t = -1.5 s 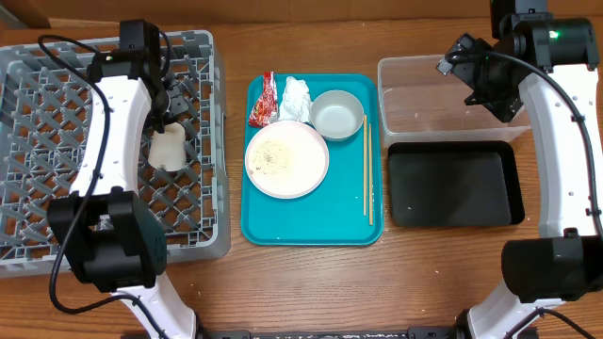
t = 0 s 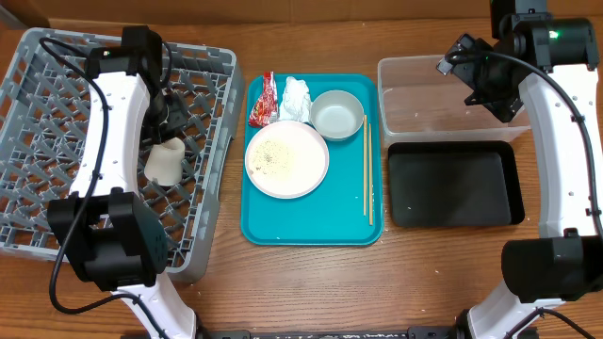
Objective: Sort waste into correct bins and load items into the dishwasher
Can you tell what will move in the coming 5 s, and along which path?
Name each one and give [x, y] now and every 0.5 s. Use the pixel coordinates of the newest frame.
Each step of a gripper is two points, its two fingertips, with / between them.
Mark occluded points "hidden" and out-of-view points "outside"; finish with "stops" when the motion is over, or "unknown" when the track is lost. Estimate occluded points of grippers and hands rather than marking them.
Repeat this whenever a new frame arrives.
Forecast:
robot's left gripper: [163, 141]/[163, 141] [167, 129]/[167, 129] [169, 136]/[169, 135] [167, 151]/[167, 150] [161, 152]/[167, 150] [193, 155]/[218, 147] [204, 153]/[230, 151] [203, 167]/[226, 165] [216, 147]/[219, 147] [218, 138]/[222, 137] [212, 150]/[232, 146]

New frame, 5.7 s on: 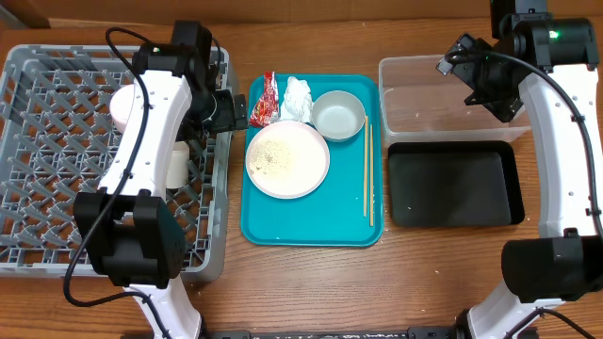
robot's left gripper: [198, 137]/[243, 128] [198, 137]/[243, 127] [199, 130]/[244, 121] [186, 144]/[234, 133] [142, 136]/[190, 119] [141, 147]/[175, 131] [153, 141]/[184, 124] [159, 158]/[189, 142] [161, 156]/[183, 144] [161, 159]/[178, 151] [167, 157]/[174, 154]

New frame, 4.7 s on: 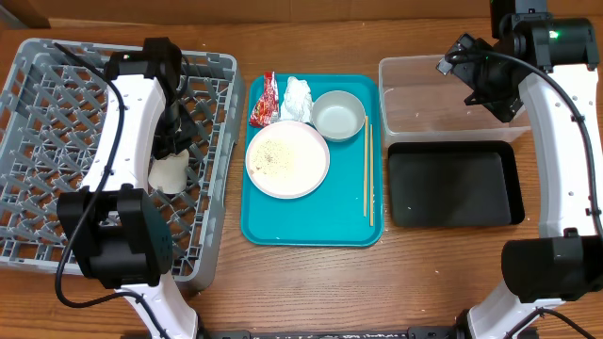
robot's left gripper: [166, 158]/[175, 153] [166, 157]/[174, 154] [170, 155]/[170, 155] [167, 166]/[167, 166] [168, 145]/[168, 145] [174, 146]/[175, 146] [172, 154]/[173, 154] [168, 165]/[168, 165] [148, 167]/[149, 167] [96, 174]/[116, 164] [65, 188]/[117, 155]

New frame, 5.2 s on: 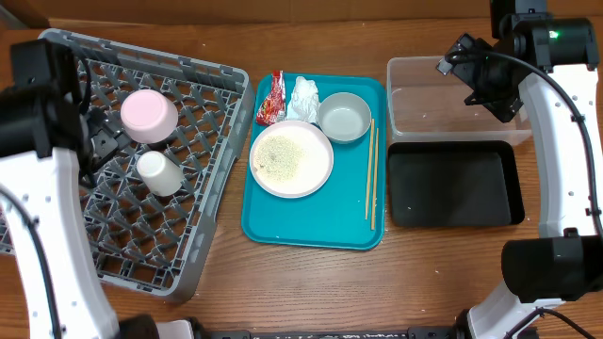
white cup: [159, 173] [159, 173] [159, 173] [159, 173] [159, 173] [162, 165] [164, 156] stops
pink bowl: [149, 117] hidden hidden hidden [149, 117] [143, 112] [139, 106] [139, 106] hidden [139, 106] [139, 106]
robot's left gripper: [57, 189]/[107, 149] [98, 181]/[135, 149] [188, 175]/[226, 162] [197, 159]/[233, 156] [219, 152]/[232, 152] [223, 132]/[226, 132] [215, 115]/[231, 114] [193, 96]/[238, 90] [230, 71]/[258, 66] [257, 42]/[307, 52] [280, 50]/[311, 55]

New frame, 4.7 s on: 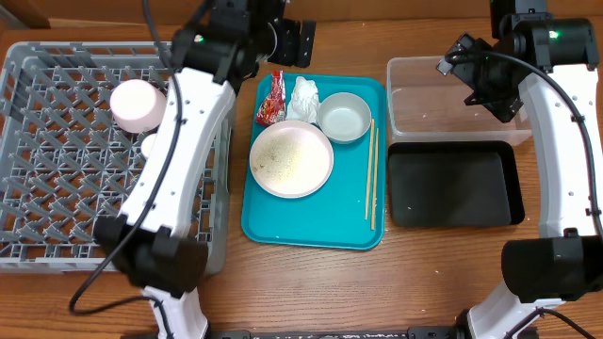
crumpled white napkin: [303, 101] [303, 101] [303, 101] [303, 101] [303, 101] [303, 101] [304, 97] [309, 84] [337, 58] [380, 58] [414, 99]
robot's left gripper: [265, 29]/[310, 37] [281, 68]/[310, 71] [287, 78]/[309, 79] [295, 93]/[316, 94] [296, 94]/[316, 95] [299, 99]/[310, 100] [310, 101]/[311, 101] [313, 79]/[313, 79] [323, 50]/[323, 50] [394, 44]/[394, 44] [417, 79]/[451, 76]

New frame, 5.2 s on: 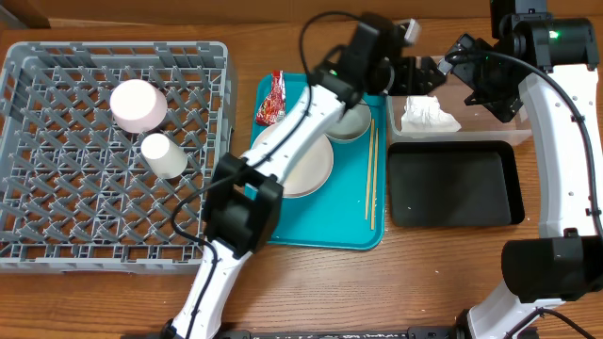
red wrapper: [272, 101] [272, 101] [272, 101] [272, 101] [272, 101] [272, 101] [272, 100] [274, 81] [312, 51] [403, 37] [449, 77]
robot's left gripper: [413, 77]/[442, 75] [268, 64]/[298, 53] [262, 85]/[296, 85] [262, 87]/[290, 88] [267, 92]/[295, 93] [265, 100]/[290, 102] [271, 106]/[285, 107] [280, 98]/[280, 98] [311, 38]/[312, 38] [416, 57]/[416, 57] [408, 71]/[451, 79]

